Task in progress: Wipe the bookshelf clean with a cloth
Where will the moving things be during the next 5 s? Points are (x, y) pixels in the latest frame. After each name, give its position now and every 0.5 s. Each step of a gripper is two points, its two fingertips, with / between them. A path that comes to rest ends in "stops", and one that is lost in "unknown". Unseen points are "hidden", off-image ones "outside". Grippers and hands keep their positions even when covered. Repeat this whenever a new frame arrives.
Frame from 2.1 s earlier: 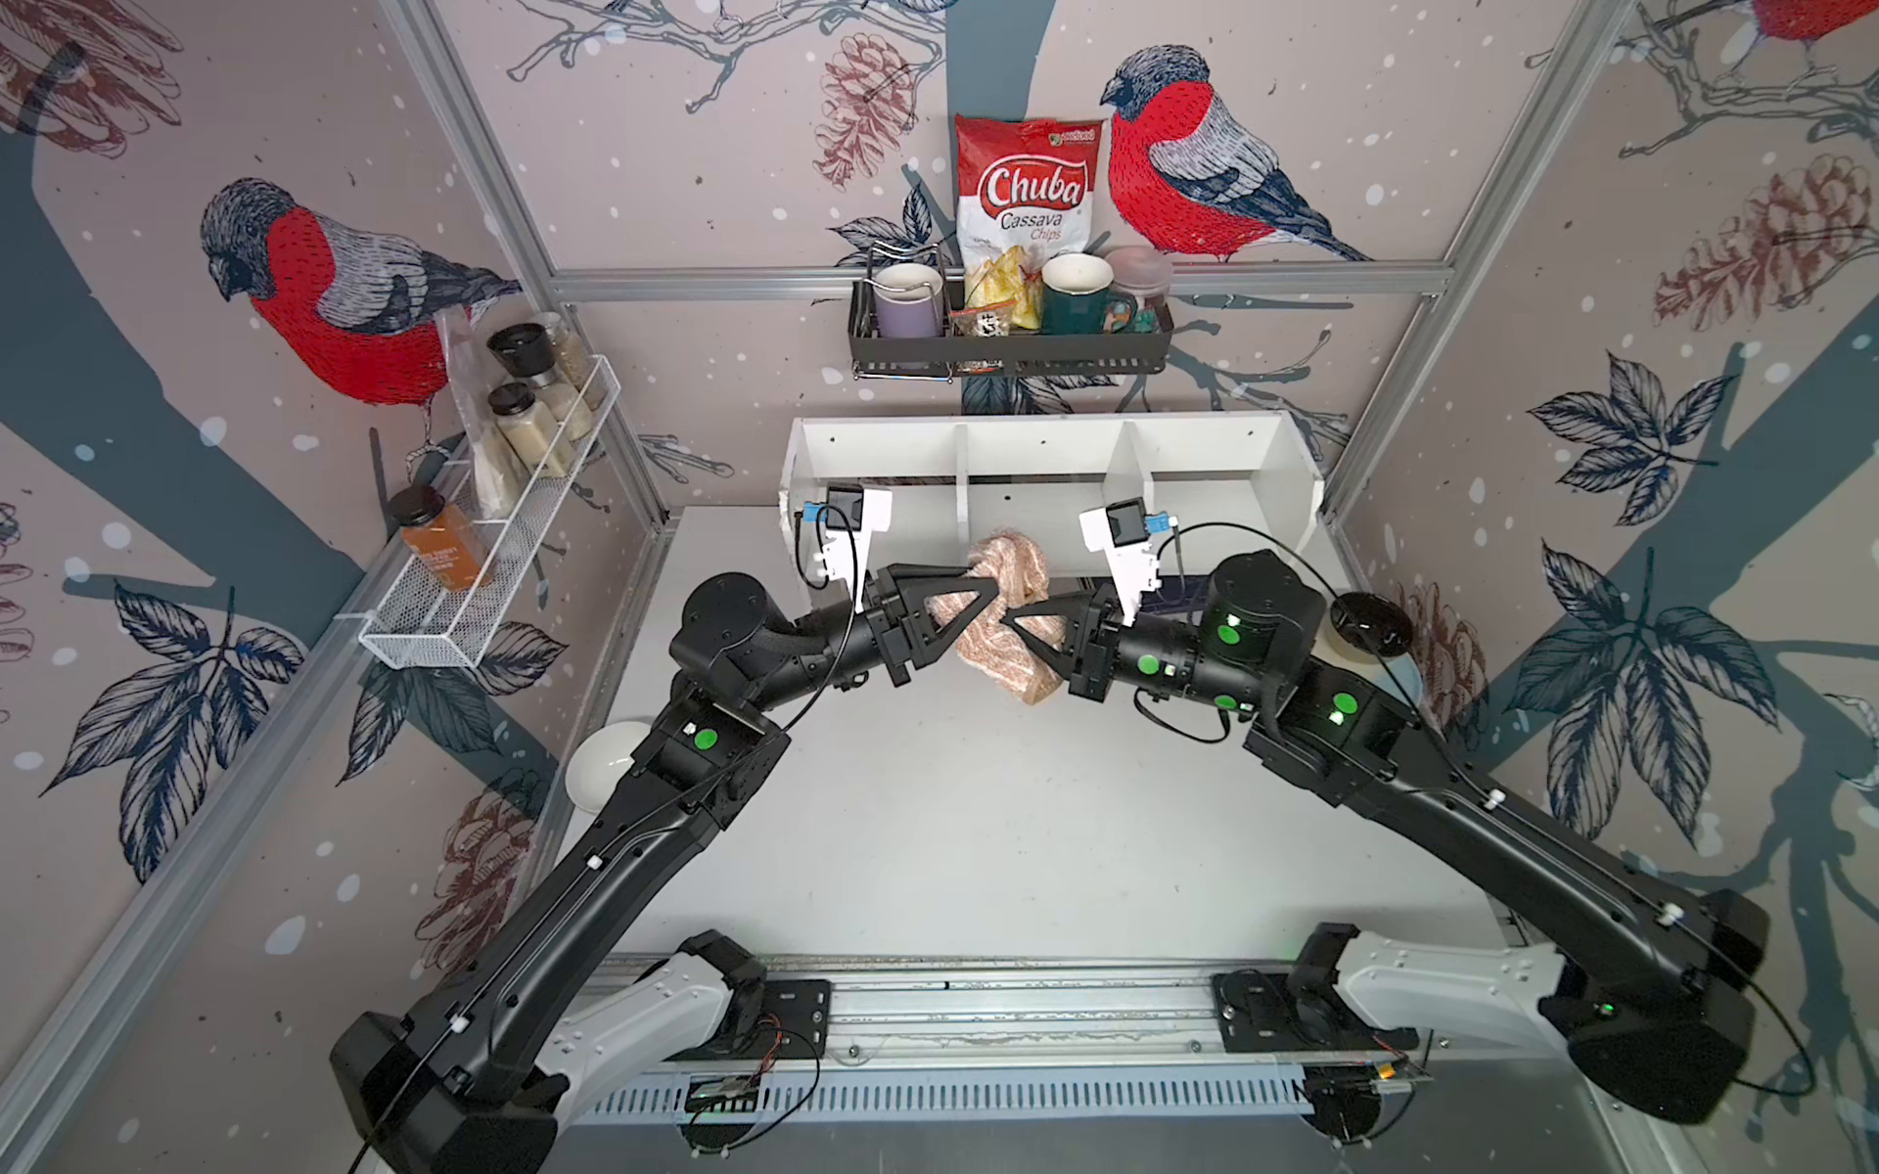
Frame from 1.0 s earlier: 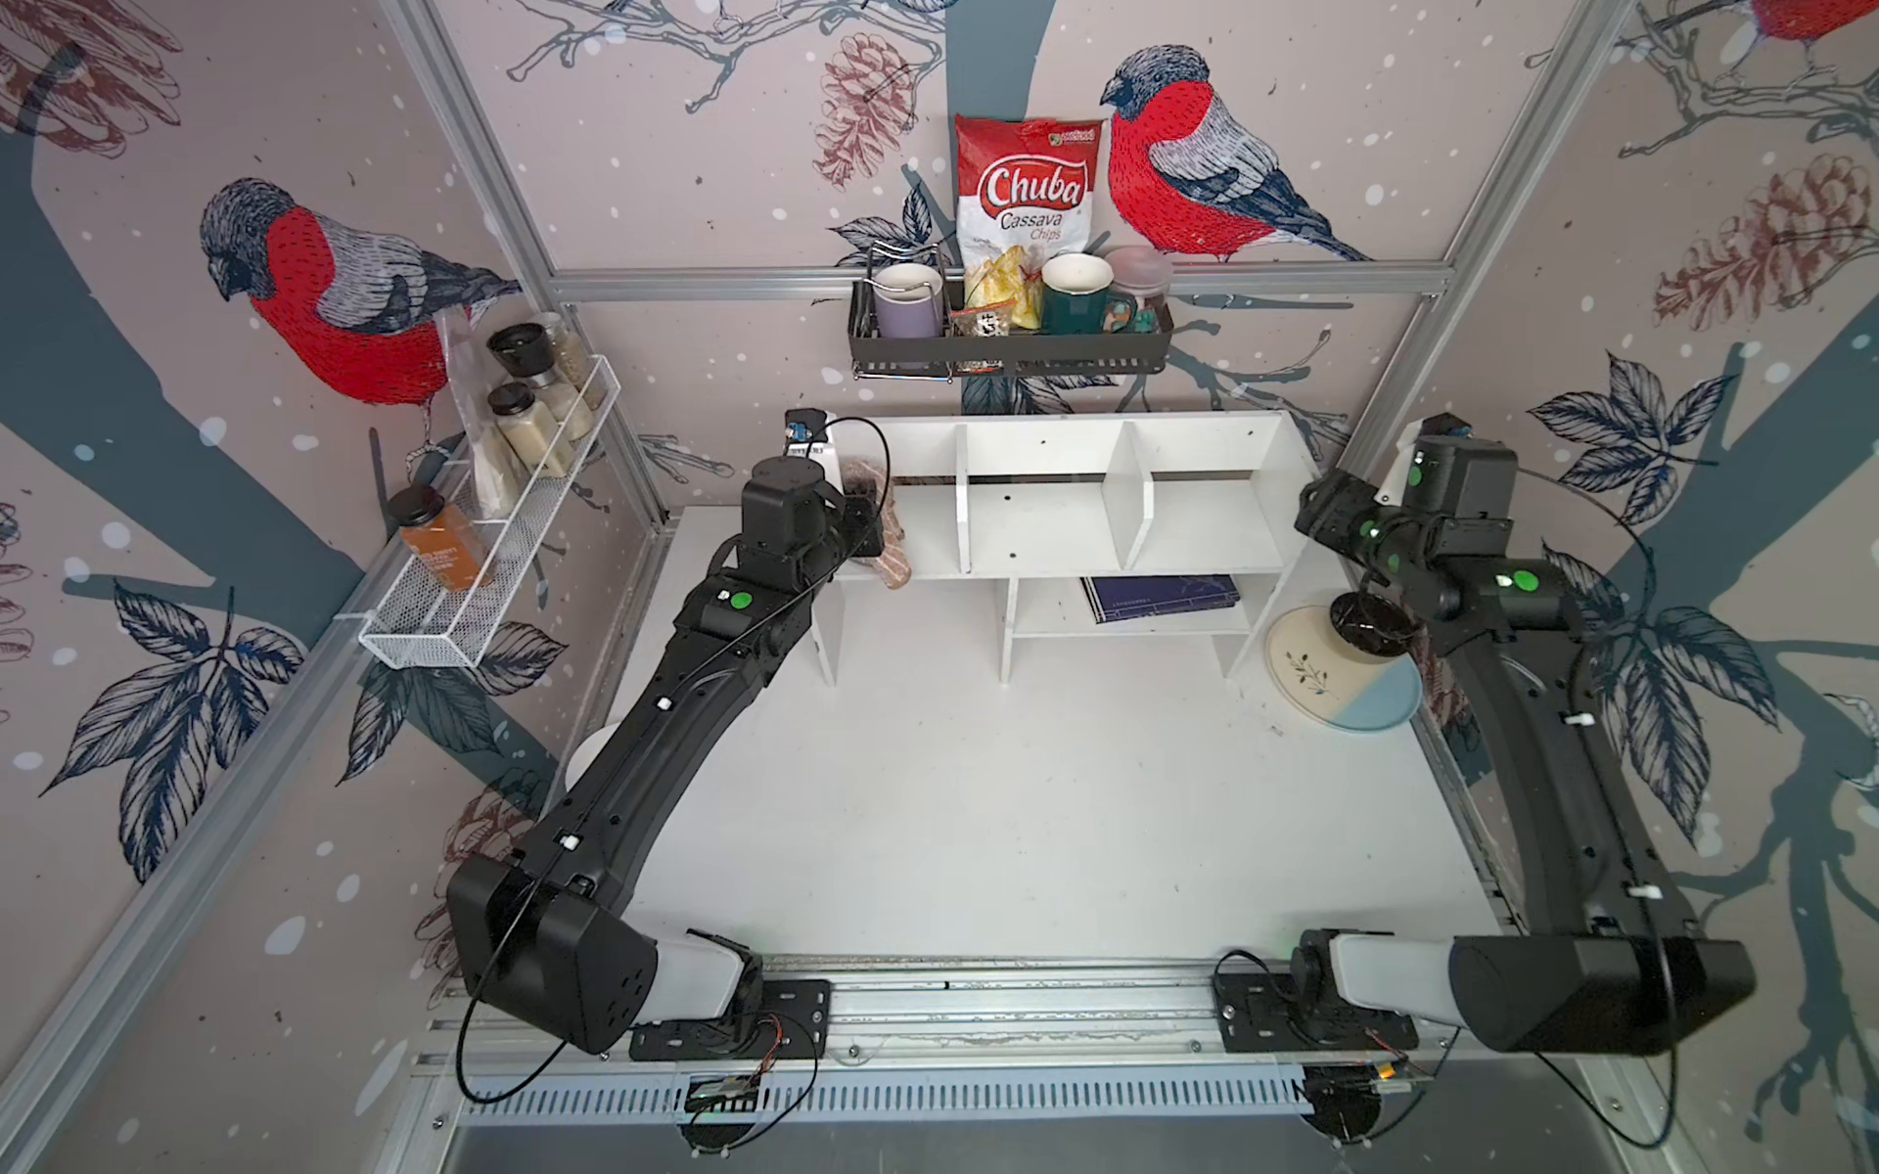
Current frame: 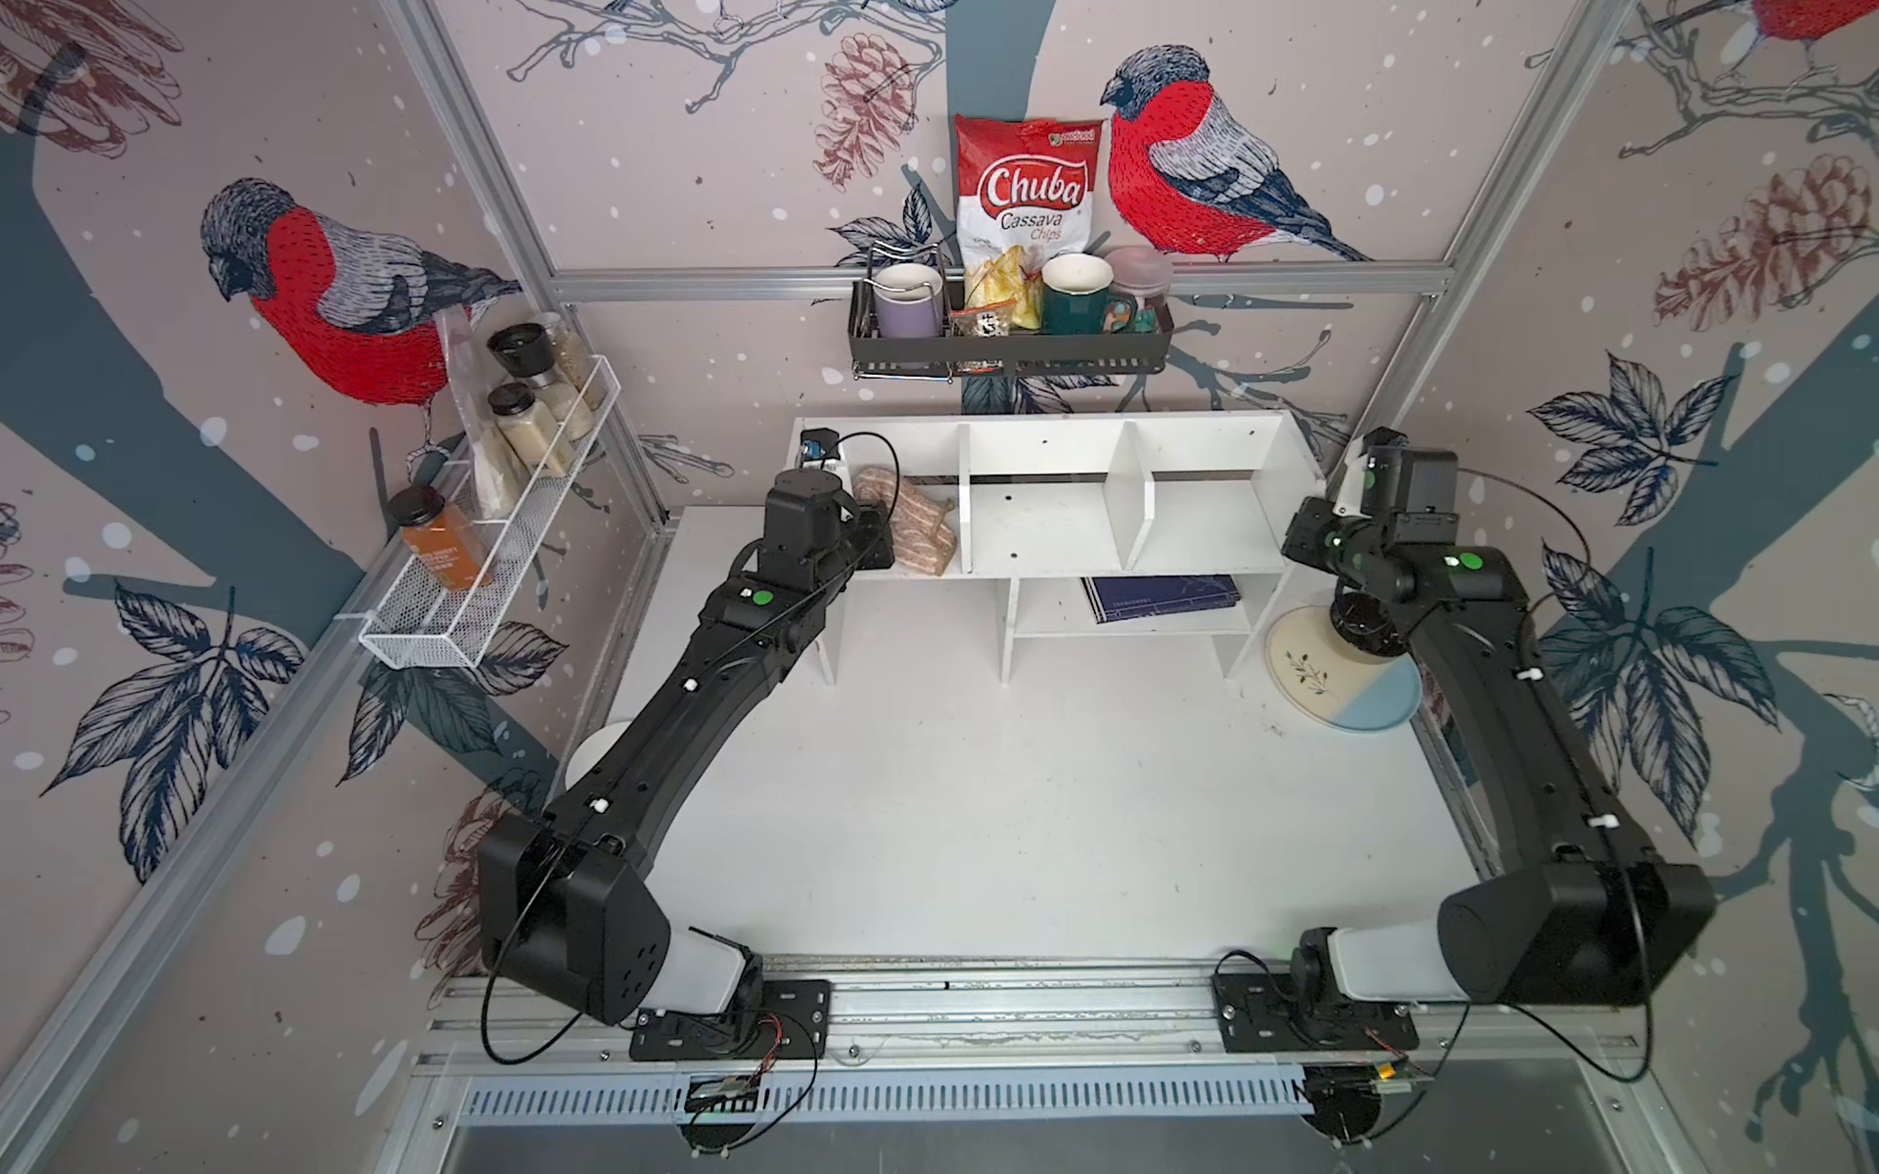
pink striped cloth: (901, 525) (872, 478) (913, 528) (886, 481) (886, 527) (910, 507) (880, 528) (908, 513) (870, 490) (896, 541) (917, 498)
robot's left gripper: (869, 505)/(871, 505) (825, 445)/(827, 445) (898, 524)/(900, 524) (850, 425)/(852, 425) (871, 521)/(873, 521) (895, 462)/(897, 462) (832, 474)/(835, 474) (904, 486)/(907, 486) (839, 424)/(842, 424) (844, 506)/(847, 506) (904, 447)/(906, 447)

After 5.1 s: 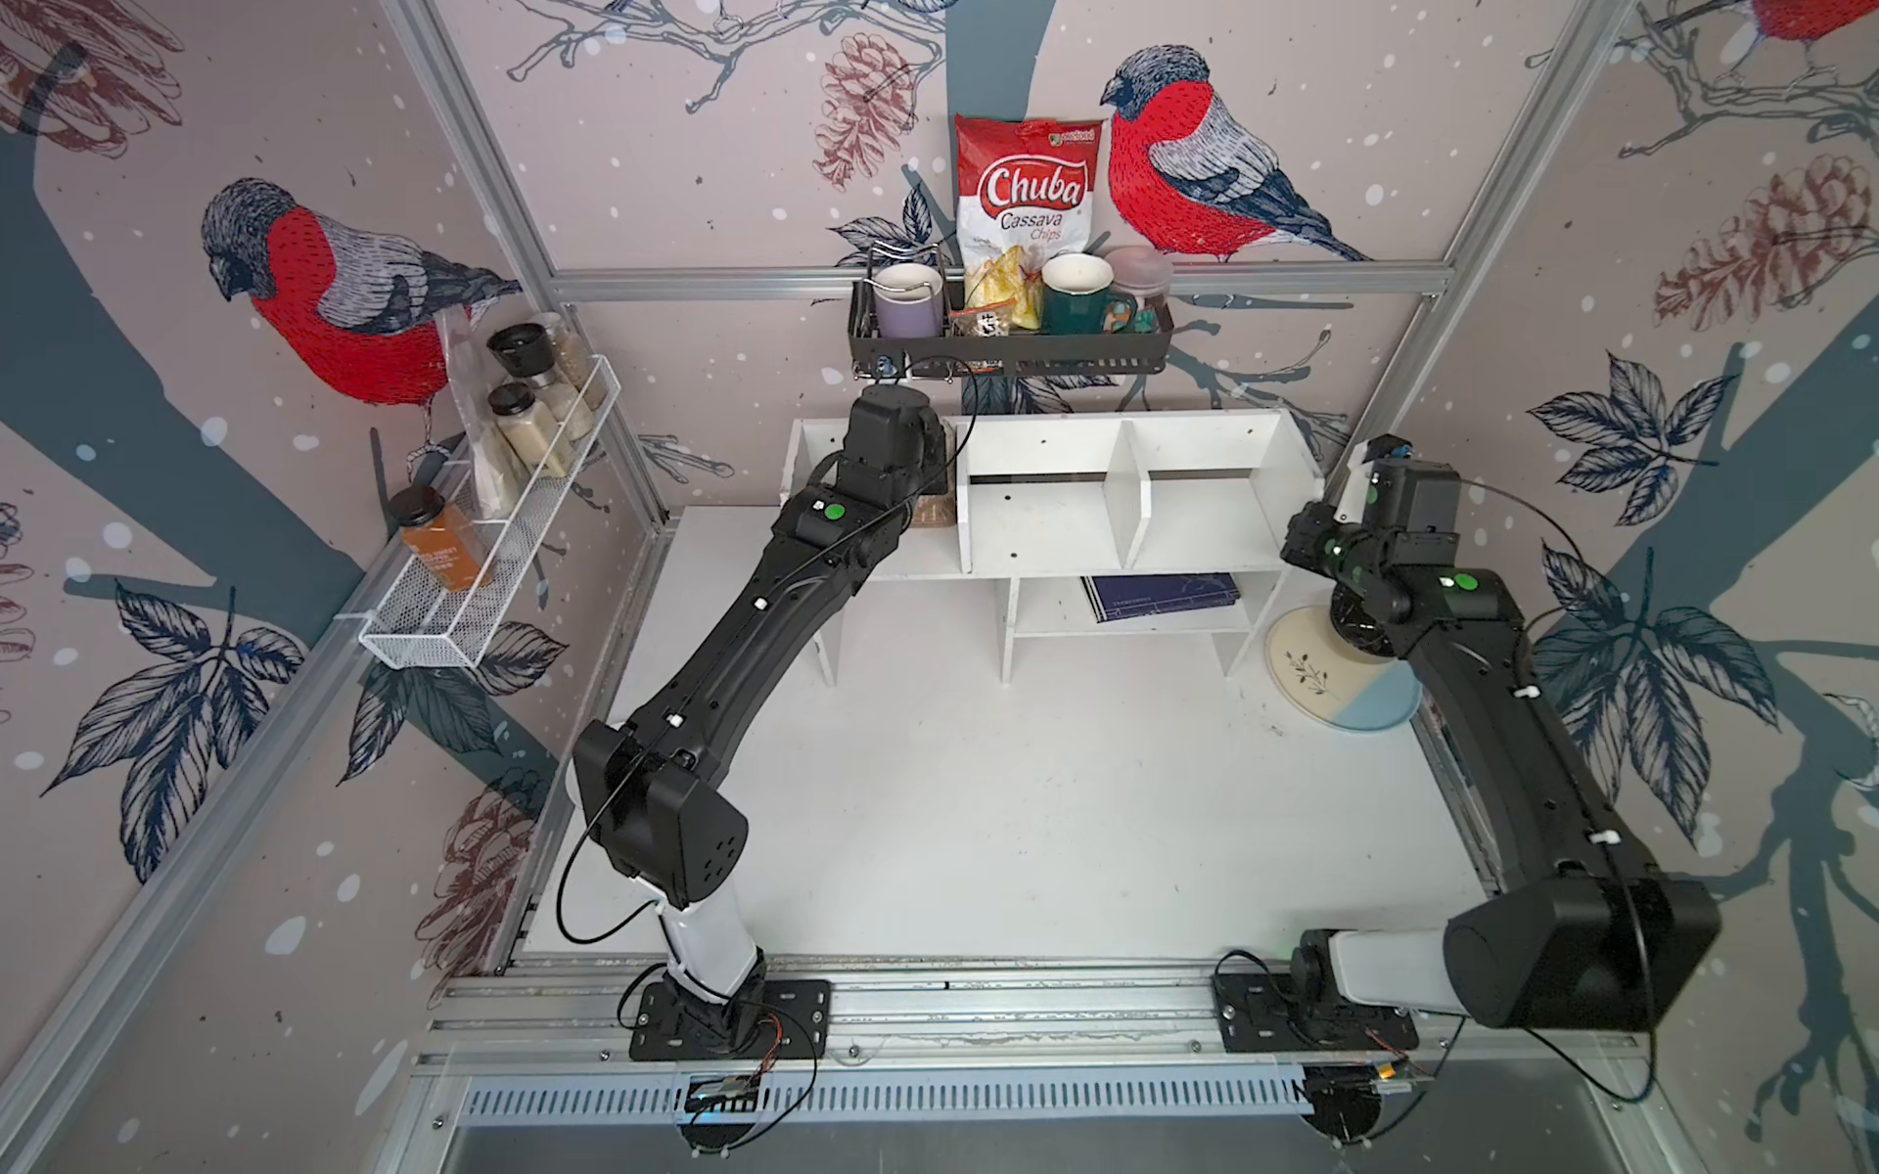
pink striped cloth: (919, 490) (863, 505) (910, 546) (895, 477) (837, 450) (853, 452) (918, 455) (939, 475) (962, 477) (989, 475) hidden
robot's left gripper: (905, 430)/(907, 430) (828, 458)/(830, 458) (881, 507)/(883, 507) (873, 416)/(875, 416) (772, 392)/(775, 392) (800, 411)/(803, 411) (926, 400)/(928, 400) (969, 462)/(972, 463) (992, 400)/(994, 401) (1037, 480)/(1039, 481) (1054, 543)/(1056, 544)

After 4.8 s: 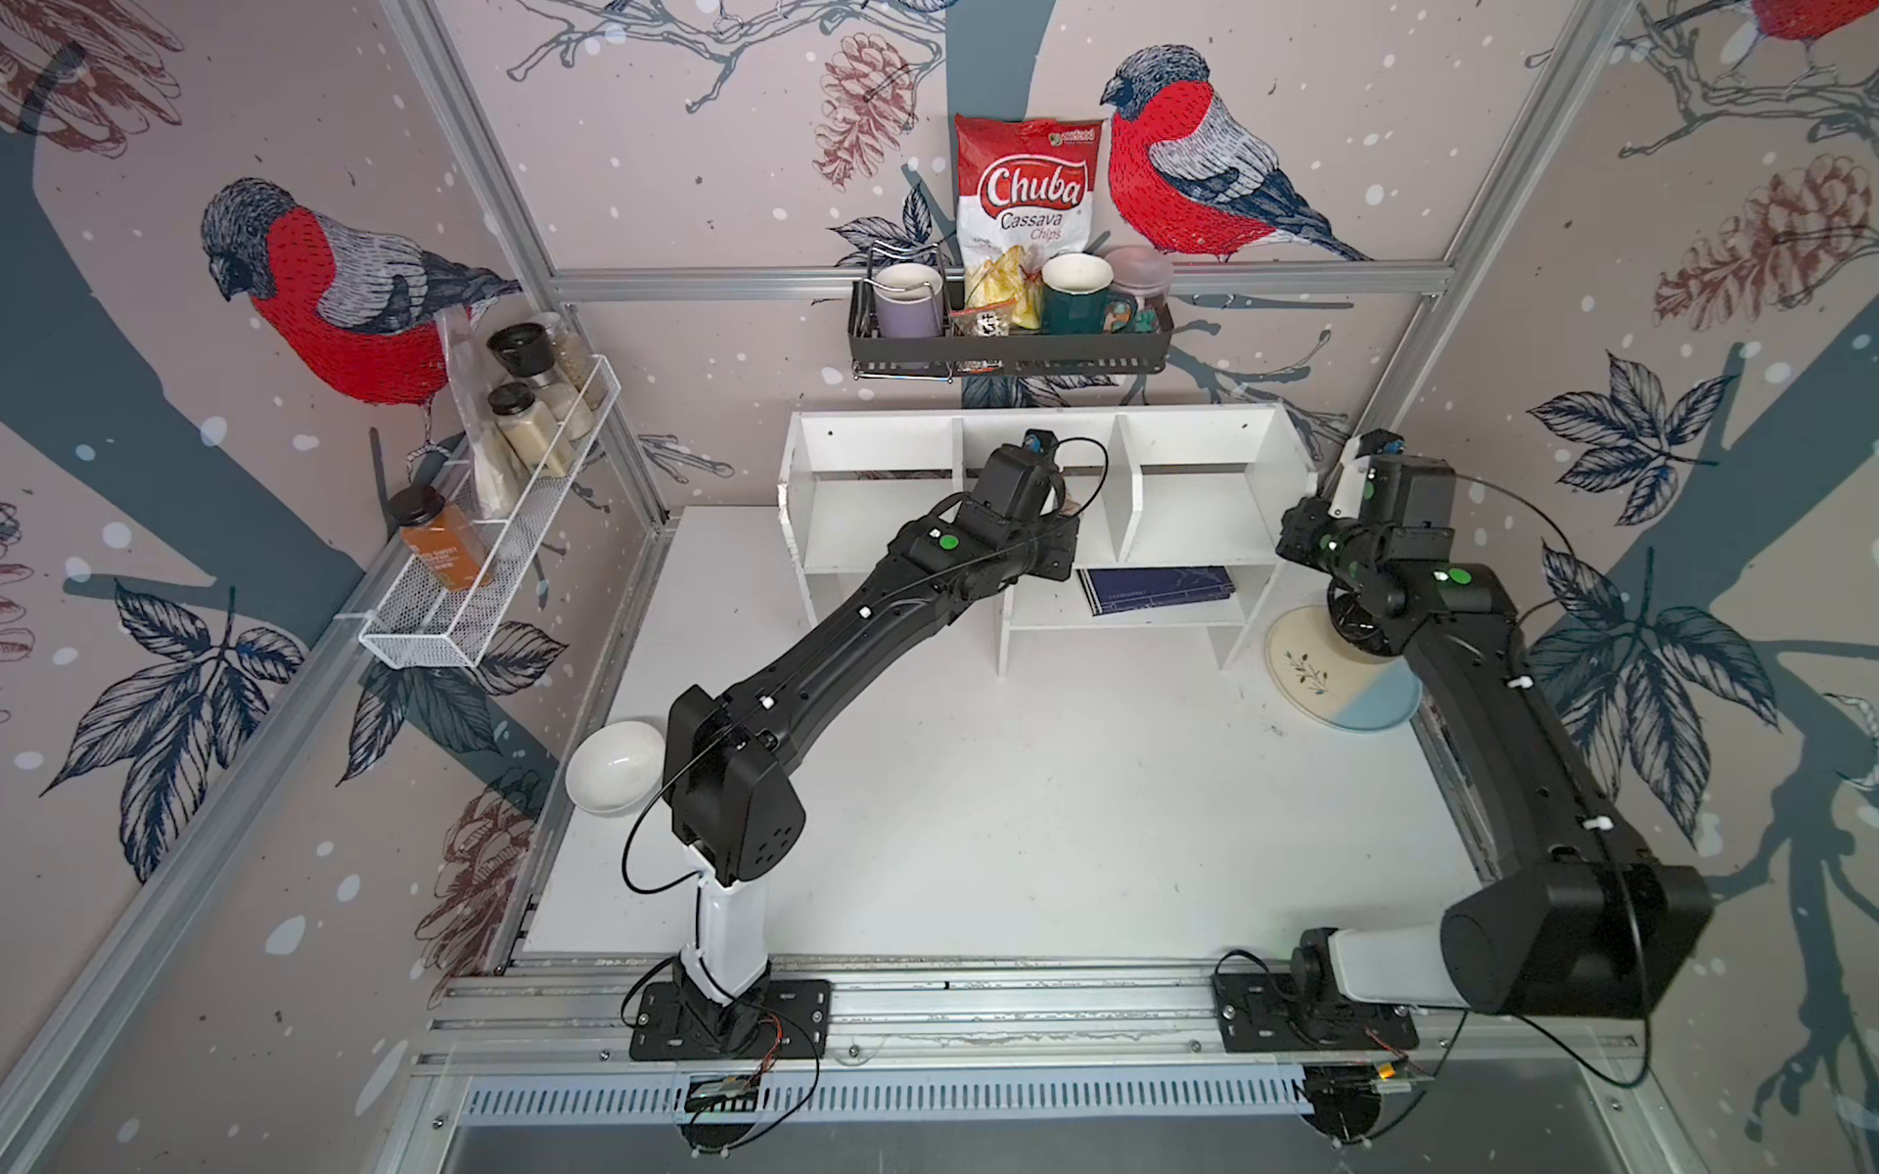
pink striped cloth: hidden hidden (1040, 505) (1042, 507) (1054, 487) (1074, 452) (1073, 435) (1081, 447) (1189, 456) (1239, 511) (1221, 511)
robot's left gripper: (1056, 531)/(1058, 532) (1066, 497)/(1070, 497) (1050, 474)/(1052, 474) (1065, 516)/(1067, 517) (1045, 461)/(1047, 461) (1062, 421)/(1063, 421) (1053, 411)/(1053, 411) (1062, 422)/(1062, 422) (930, 418)/(965, 407) (711, 525)/(785, 497) (779, 516)/(825, 505)
robot's right gripper: (1284, 518)/(1297, 523) (1283, 518)/(1297, 523) (1283, 520)/(1297, 525) (1283, 520)/(1297, 525) (1268, 512)/(1329, 537) (1124, 520)/(1186, 514) (1070, 487)/(1109, 485) (1078, 445)/(1087, 452) (1201, 418)/(1202, 419) (1232, 508)/(1235, 510) (1217, 523)/(1220, 525)

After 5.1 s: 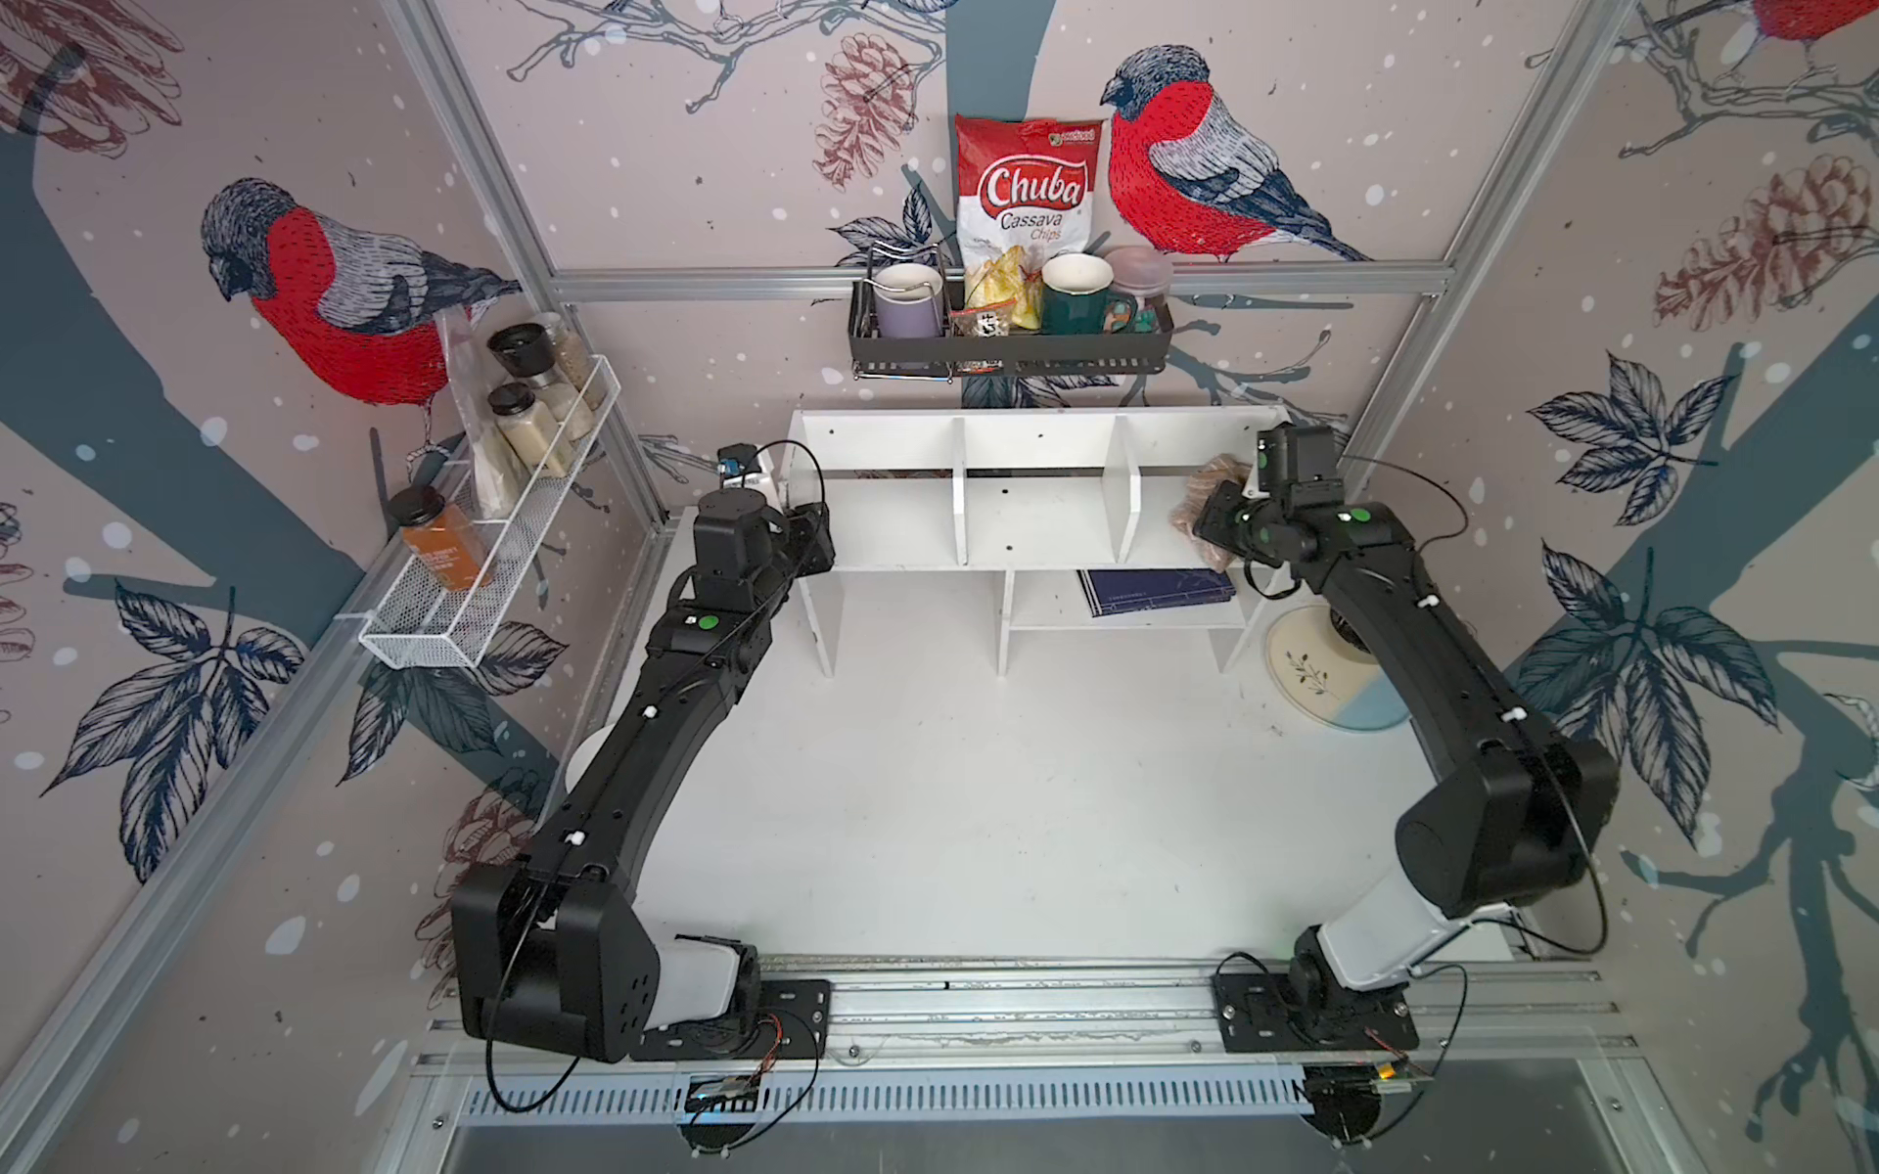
pink striped cloth: (1218, 511) (1186, 493) (1180, 467) (1233, 450) (1191, 473) (1220, 496) (1216, 496) (1203, 525) (1201, 523) (1210, 555) (1116, 693)
robot's left gripper: (788, 513)/(822, 506) (793, 512)/(802, 512) (795, 514)/(804, 513) (794, 516)/(803, 515) (795, 519)/(804, 519) (794, 522)/(803, 521) (795, 524)/(805, 523) (795, 525)/(805, 524) (796, 527)/(806, 526) (795, 527)/(805, 526) (729, 530)/(809, 506)
robot's right gripper: (1208, 518)/(1212, 519) (1170, 462)/(1173, 463) (1155, 413)/(1159, 414) (1295, 425)/(1300, 426) (1153, 426)/(1156, 427) (1275, 487)/(1279, 488) (1205, 482)/(1209, 483) (1210, 536)/(1214, 536) (1176, 519)/(1180, 520) (1213, 561)/(1218, 562) (1114, 711)/(1118, 710)

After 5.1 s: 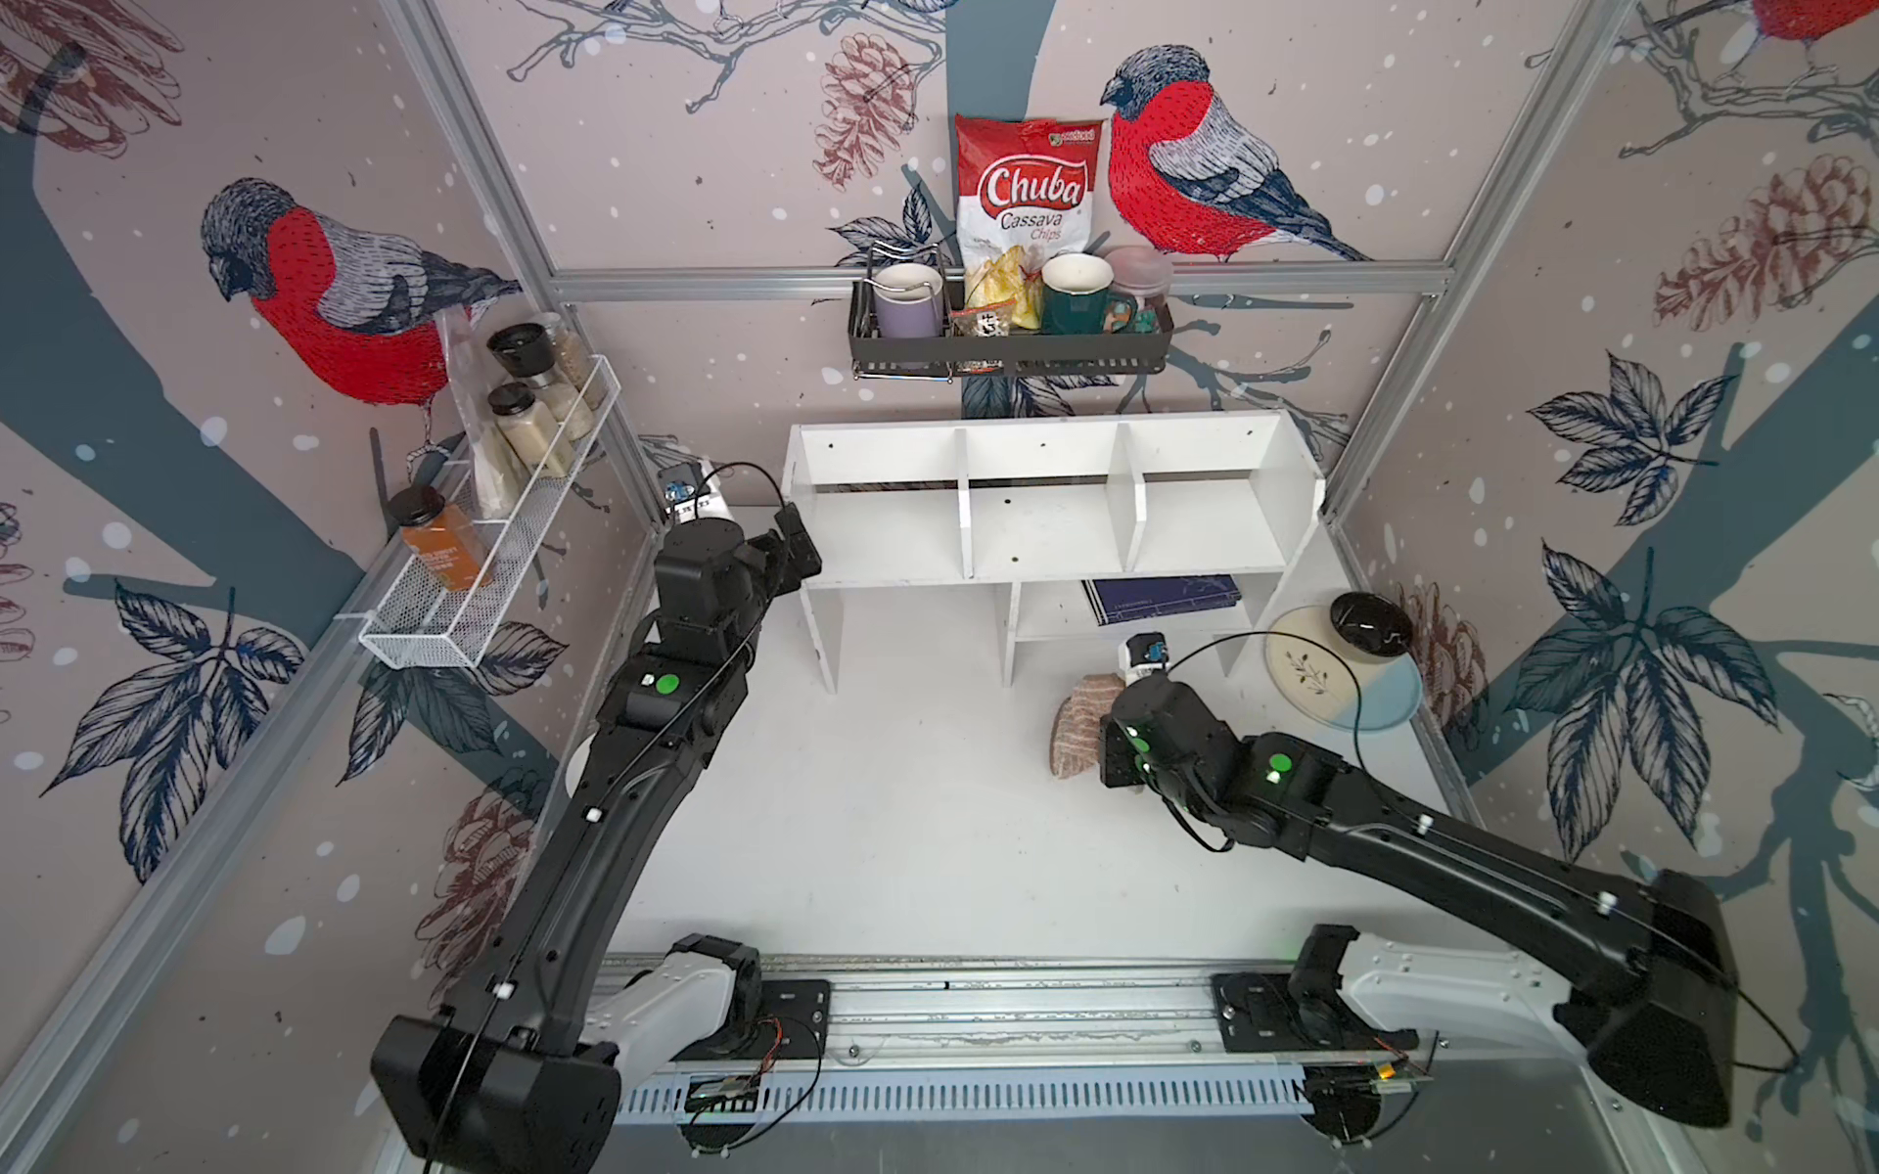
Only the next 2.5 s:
robot's left gripper: (708, 534)/(790, 508) (676, 662)/(760, 634) (658, 703)/(737, 673) (664, 710)/(733, 681) (695, 682)/(765, 663) (700, 676)/(770, 660)
robot's right gripper: (1102, 723)/(1116, 722) (1060, 714)/(1131, 722) (1239, 687)/(1324, 723) (1332, 716)/(1402, 771) (1259, 657)/(1332, 684) (1250, 651)/(1324, 675)

